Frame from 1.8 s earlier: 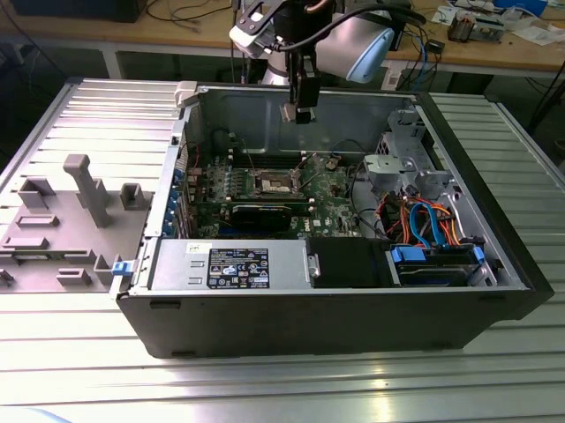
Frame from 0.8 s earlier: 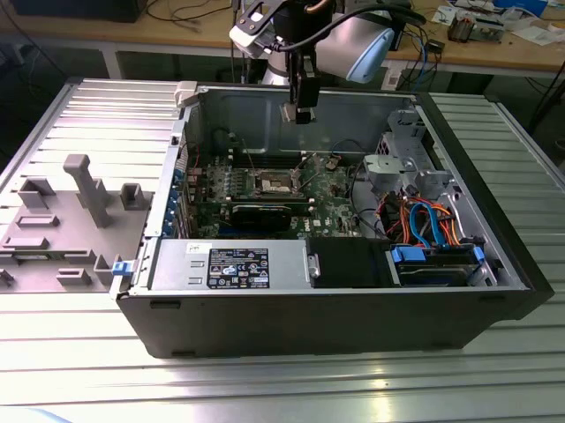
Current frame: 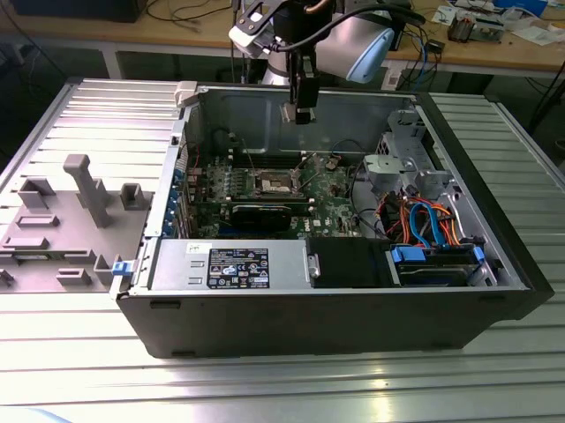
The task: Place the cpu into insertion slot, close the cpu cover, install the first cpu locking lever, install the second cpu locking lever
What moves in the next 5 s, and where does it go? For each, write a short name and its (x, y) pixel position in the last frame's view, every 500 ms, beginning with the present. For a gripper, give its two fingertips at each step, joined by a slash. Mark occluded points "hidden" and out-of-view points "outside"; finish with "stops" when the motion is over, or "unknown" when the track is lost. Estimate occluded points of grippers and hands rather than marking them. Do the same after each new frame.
silver CPU chip: (298, 113) (298, 114) (298, 114) (298, 115) (298, 116) (296, 117) (294, 119) stops
gripper: (301, 124)/(297, 108) (301, 124)/(297, 108) (301, 126)/(297, 109) (301, 126)/(297, 110) (301, 127)/(297, 110) (300, 127)/(297, 111) (296, 130)/(293, 113) stops

